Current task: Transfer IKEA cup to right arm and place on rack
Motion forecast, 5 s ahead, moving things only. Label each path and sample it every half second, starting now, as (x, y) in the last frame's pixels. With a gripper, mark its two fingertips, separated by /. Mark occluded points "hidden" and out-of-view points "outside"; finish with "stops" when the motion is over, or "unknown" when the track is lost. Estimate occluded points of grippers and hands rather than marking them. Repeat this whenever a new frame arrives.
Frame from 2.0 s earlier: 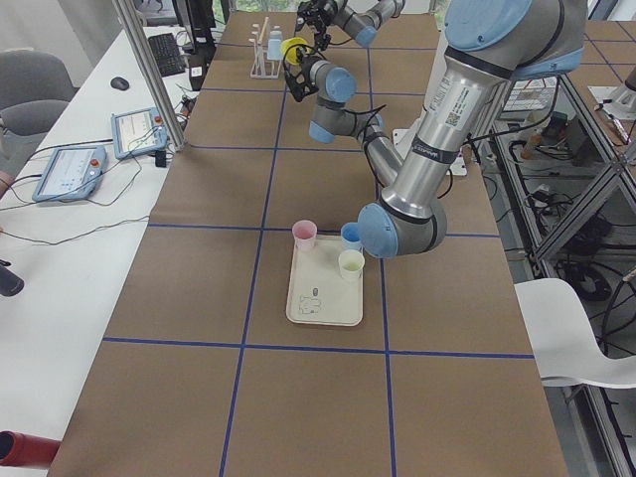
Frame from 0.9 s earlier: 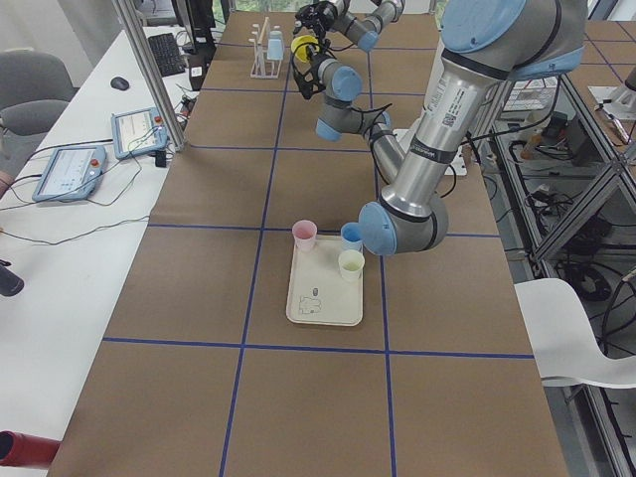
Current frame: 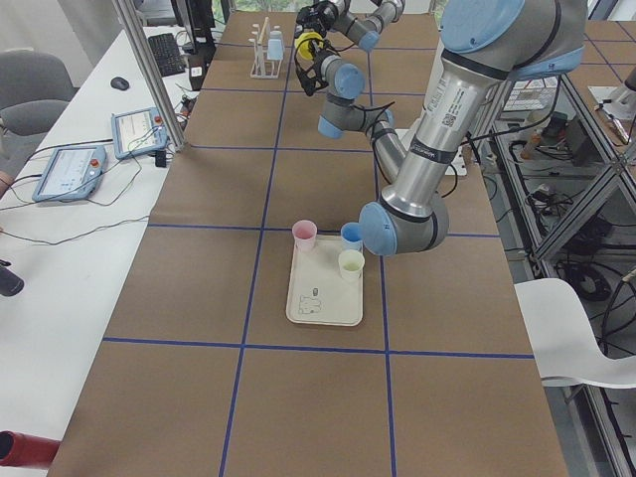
yellow cup: (309, 46) (306, 46) (295, 44) (280, 41) (274, 29) (270, 14) (272, 13) (274, 15) (276, 18) (278, 21) (278, 25)
robot's left gripper: (313, 55)/(312, 52) (314, 70)/(304, 45) (299, 113)/(293, 85) (293, 152)/(289, 124) (292, 158)/(289, 130) (292, 161)/(288, 134) stops
robot's right gripper: (297, 39)/(307, 55) (295, 38)/(305, 55) (287, 50)/(293, 62) (273, 39)/(276, 43) (264, 21)/(268, 19) (262, 10)/(267, 6) (267, 11)/(272, 6) (269, 13)/(275, 9) (271, 15)/(276, 10) (273, 18)/(278, 13) (274, 19)/(279, 13)

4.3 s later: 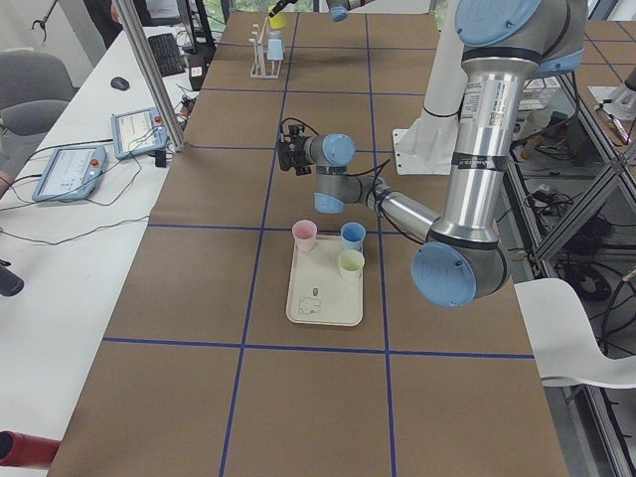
yellow cup: (277, 19) (278, 23) (279, 28) stops
robot's left gripper: (292, 164)/(288, 137) (292, 164)/(288, 137) (292, 164)/(288, 137) (292, 164)/(288, 137) (285, 185)/(284, 158) (281, 241)/(285, 213) (320, 275)/(321, 246) (343, 288)/(342, 259) (352, 290)/(351, 262) (358, 284)/(357, 272) (341, 270)/(341, 269)
robot's right gripper: (271, 17)/(277, 11) (274, 18)/(279, 13) (274, 19)/(280, 14) (274, 22)/(281, 14) (269, 23)/(276, 16) (271, 26)/(276, 21) (276, 32)/(279, 28) (281, 39)/(284, 35) stops

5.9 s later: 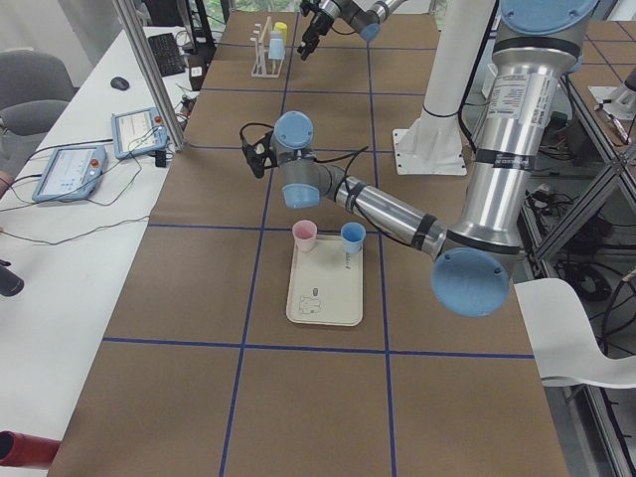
pale cream cup: hidden (277, 94) (281, 75) (292, 66) (302, 60) (307, 58) (312, 57) (312, 56) (306, 54) (284, 49) (262, 45)
robot's left gripper: (277, 161)/(276, 160) (283, 107)/(283, 106) (288, 85)/(287, 84) (301, 73)/(301, 73) (308, 70)/(308, 69) (316, 68)/(315, 68) (319, 66)/(318, 66) (319, 64)/(318, 63) (319, 65)/(318, 63) (307, 72)/(297, 54) (286, 101)/(278, 75)
robot's right gripper: (300, 53)/(303, 60) (308, 47)/(315, 62) (307, 42)/(318, 62) (303, 44)/(316, 64) (300, 45)/(314, 65) (300, 45)/(314, 65) (300, 46)/(313, 65) (301, 47)/(313, 65) (301, 48)/(312, 63) (288, 41)/(297, 56) (258, 44)/(263, 51)

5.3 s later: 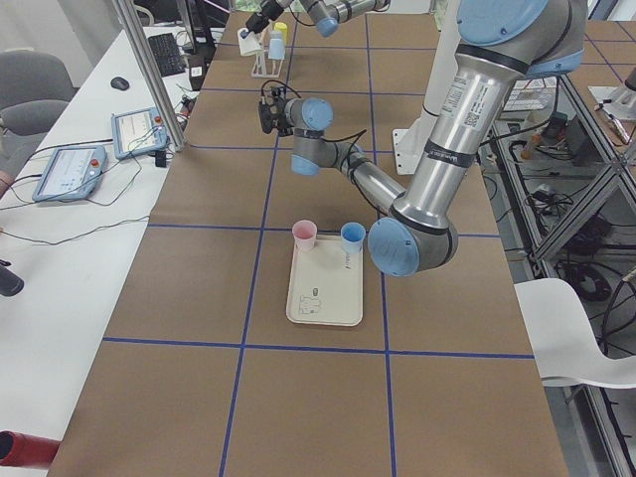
pale cream cup: (249, 42) (242, 31) (243, 28) (250, 31) (254, 35) (255, 41) (256, 46) stops
robot's left gripper: (275, 125)/(270, 98) (256, 162)/(255, 136) (254, 180)/(255, 155) (253, 183)/(254, 158) (254, 183)/(254, 159) (255, 193)/(257, 170) (263, 225)/(270, 203) (273, 240)/(279, 217) (274, 244)/(280, 222) (273, 249)/(279, 227) (282, 261)/(287, 236)
robot's right gripper: (243, 38)/(248, 39) (231, 26)/(236, 21) (240, 28)/(245, 22) (247, 30)/(252, 24) (249, 34)/(254, 27) (249, 37)/(255, 29) (248, 38)/(254, 28) (248, 37)/(254, 28) (248, 36)/(255, 28) (248, 36)/(254, 28) (250, 41)/(255, 34)

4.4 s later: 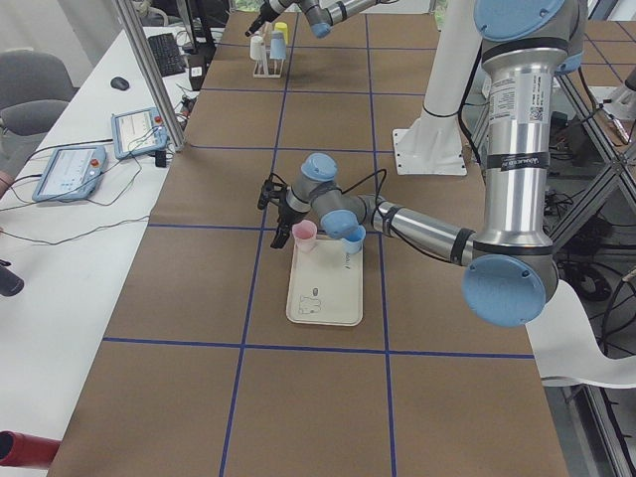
pink cup: (304, 236) (304, 236) (304, 236) (304, 236) (304, 235) (305, 231) (303, 218) (295, 175) (291, 127) (287, 78) (288, 55)
robot's left gripper: (273, 247)/(280, 224) (279, 262)/(285, 237) (293, 255)/(295, 230) (291, 252)/(292, 227) (301, 251)/(302, 229) (305, 248)/(305, 233) (305, 229)/(305, 228) (293, 177)/(292, 176) (291, 122)/(291, 121) (289, 81)/(288, 80) (292, 66)/(291, 65)
robot's right gripper: (248, 36)/(254, 28) (249, 41)/(254, 33) (253, 33)/(257, 26) (261, 26)/(266, 19) (264, 30)/(269, 23) (266, 33)/(270, 26) (269, 35)/(274, 29) (274, 40)/(279, 36) (288, 49)/(295, 49) (299, 40)/(308, 50) (298, 31)/(310, 48)

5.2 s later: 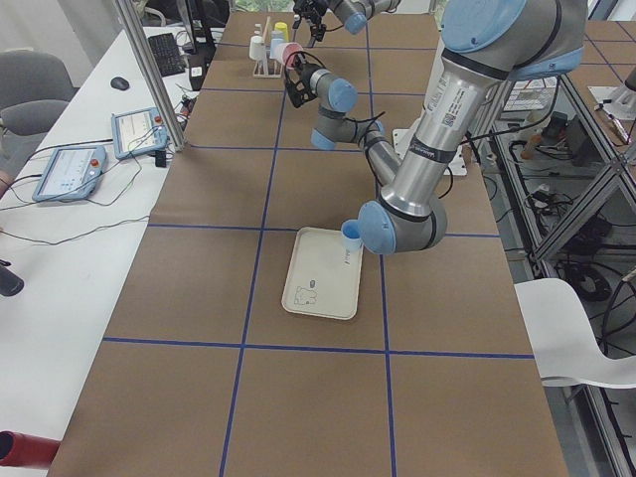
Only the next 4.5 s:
pink cup: (289, 55) (297, 53) (304, 52) (308, 50) (310, 48) (309, 46) (304, 43) (300, 40) (277, 32) (253, 25)
robot's left gripper: (294, 66)/(294, 65) (302, 65)/(302, 64) (310, 65)/(310, 64) (312, 60)/(311, 60) (314, 59)/(314, 58) (316, 58)/(315, 57) (318, 60)/(314, 52) (315, 72)/(307, 48) (302, 90)/(295, 66) (297, 105)/(292, 80)
robot's right gripper: (296, 30)/(310, 47) (295, 31)/(310, 49) (296, 35)/(311, 52) (298, 37)/(314, 54) (299, 38)/(314, 55) (299, 40)/(313, 56) (299, 42)/(311, 55) (290, 34)/(300, 47) (266, 32)/(271, 38) (243, 22)/(248, 20)

